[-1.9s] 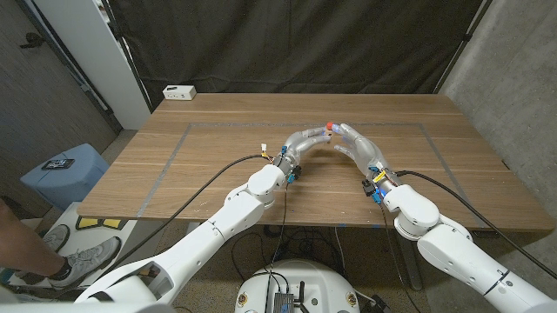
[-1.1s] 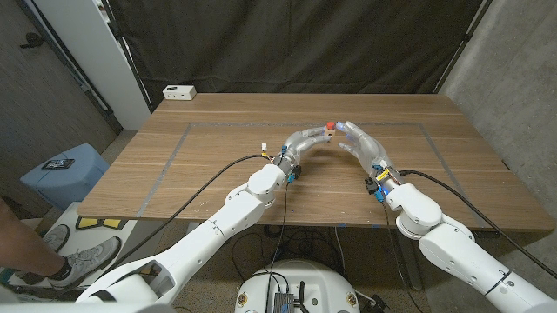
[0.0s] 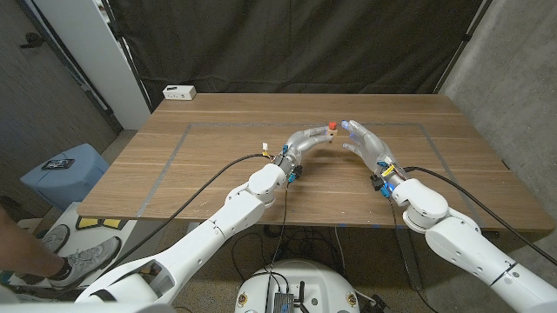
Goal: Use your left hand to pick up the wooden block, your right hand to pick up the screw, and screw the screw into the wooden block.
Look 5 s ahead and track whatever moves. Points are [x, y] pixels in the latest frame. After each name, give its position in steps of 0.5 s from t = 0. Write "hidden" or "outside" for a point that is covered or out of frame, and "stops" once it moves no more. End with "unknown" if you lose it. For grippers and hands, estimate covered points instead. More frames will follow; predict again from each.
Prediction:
robot's right hand: [346, 122] [346, 121] [345, 121] [344, 121] [342, 121] [342, 122] [341, 123] [341, 124] [341, 126] [339, 128] [337, 129]

